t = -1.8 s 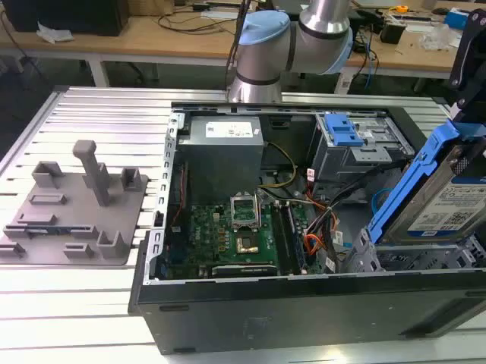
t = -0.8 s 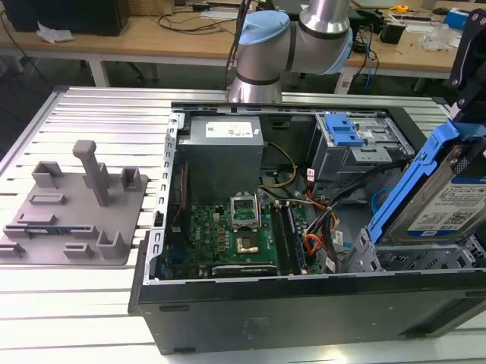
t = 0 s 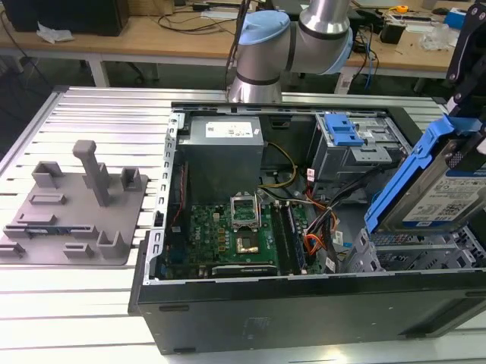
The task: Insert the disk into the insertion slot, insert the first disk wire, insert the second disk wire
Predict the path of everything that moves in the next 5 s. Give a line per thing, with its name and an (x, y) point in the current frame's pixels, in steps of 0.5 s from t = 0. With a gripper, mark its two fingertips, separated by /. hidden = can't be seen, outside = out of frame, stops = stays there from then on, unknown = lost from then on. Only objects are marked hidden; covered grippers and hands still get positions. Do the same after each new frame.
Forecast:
hard disk in blue caddy: (451, 178) (456, 176) (460, 175) (464, 173) (466, 172) (466, 173) (466, 174) (465, 175) (463, 178) (462, 180) (461, 182)
gripper: (442, 141)/(457, 163) (440, 137)/(454, 158) (443, 137)/(457, 158) (452, 137)/(467, 158) (458, 137)/(474, 159) (457, 138)/(473, 160) (456, 138)/(472, 160) (455, 140)/(471, 161) (453, 143)/(468, 165) (451, 146)/(466, 167) (449, 148)/(464, 170)

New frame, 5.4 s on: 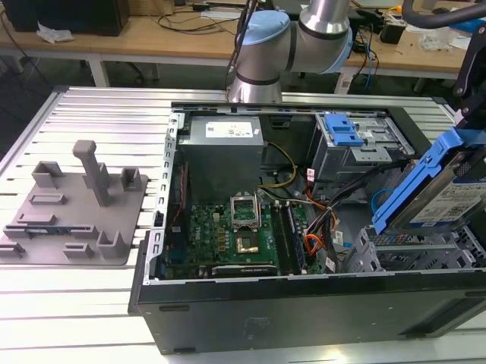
hard disk in blue caddy: (461, 183) (460, 185) (458, 187) (457, 190) (455, 192) (453, 195) (449, 199) (445, 204) (441, 209) (436, 213) (431, 218)
gripper: (449, 150)/(464, 171) (448, 152)/(463, 173) (446, 154)/(461, 175) (444, 157)/(458, 178) (443, 159)/(457, 180) (441, 162)/(455, 183) (439, 164)/(453, 186) (435, 170)/(448, 191) (428, 180)/(440, 201) (423, 186)/(435, 207) (417, 191)/(430, 215)

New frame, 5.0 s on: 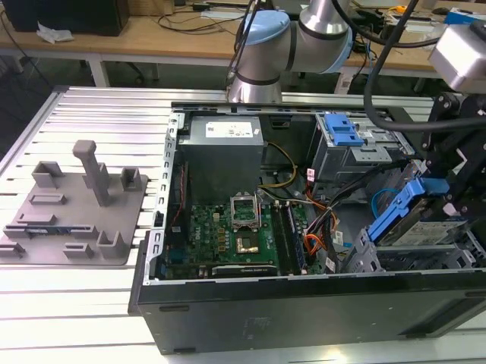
hard disk in blue caddy: (431, 218) (406, 244) (392, 259) stops
gripper: (417, 191)/(430, 215) (415, 185)/(434, 221) (415, 185)/(434, 221) (415, 185)/(434, 221) (415, 185)/(434, 221) (415, 185)/(434, 221) (425, 189)/(447, 225) (422, 190)/(444, 223) (422, 192)/(447, 221) (423, 194)/(451, 220) (421, 188)/(449, 211)

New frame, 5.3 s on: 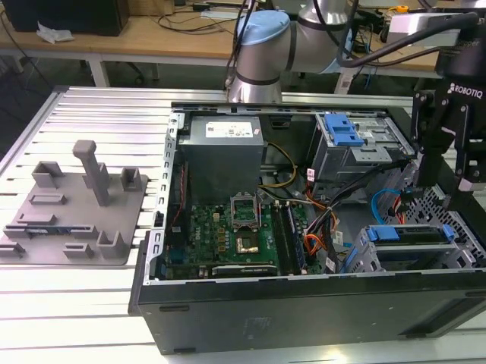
gripper: (423, 184)/(451, 205) (429, 177)/(456, 196) (425, 167)/(451, 183) (423, 166)/(447, 182) (420, 166)/(441, 181) (418, 163)/(431, 173) (410, 166)/(422, 176) (411, 170)/(423, 180) (408, 173)/(420, 182) (408, 175)/(420, 185) (407, 179)/(419, 189)

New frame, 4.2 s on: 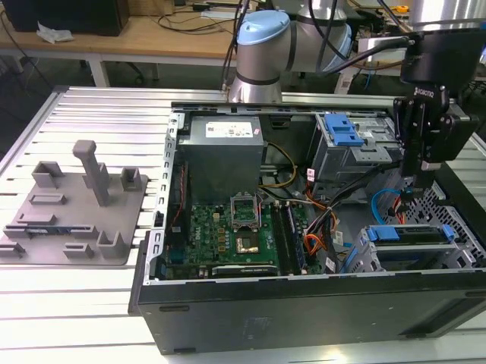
gripper: (408, 174)/(420, 184) (408, 176)/(420, 186) (408, 180)/(419, 190) (407, 181)/(419, 190) (406, 181)/(417, 190) (407, 183)/(415, 189) (407, 184)/(415, 190) (408, 185)/(413, 189) (409, 186)/(412, 188) stops

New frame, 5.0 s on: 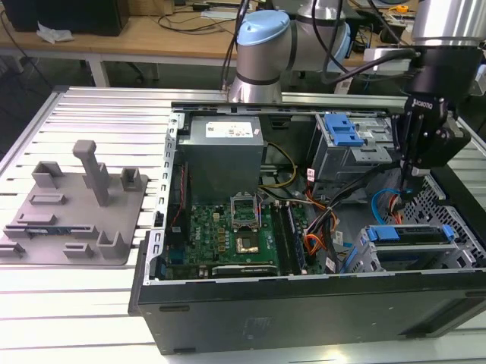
multicolored disk power cable: (396, 207) (398, 207) (399, 207) (400, 208) (402, 209) (404, 210) (405, 211) stops
gripper: (406, 186)/(409, 189) (412, 186)/(414, 189) (411, 186)/(413, 189) (415, 189)/(418, 191) (418, 193)/(421, 196) (419, 196)/(422, 199) (424, 203)/(427, 206) (424, 205)/(427, 209) (421, 208)/(424, 212) stops

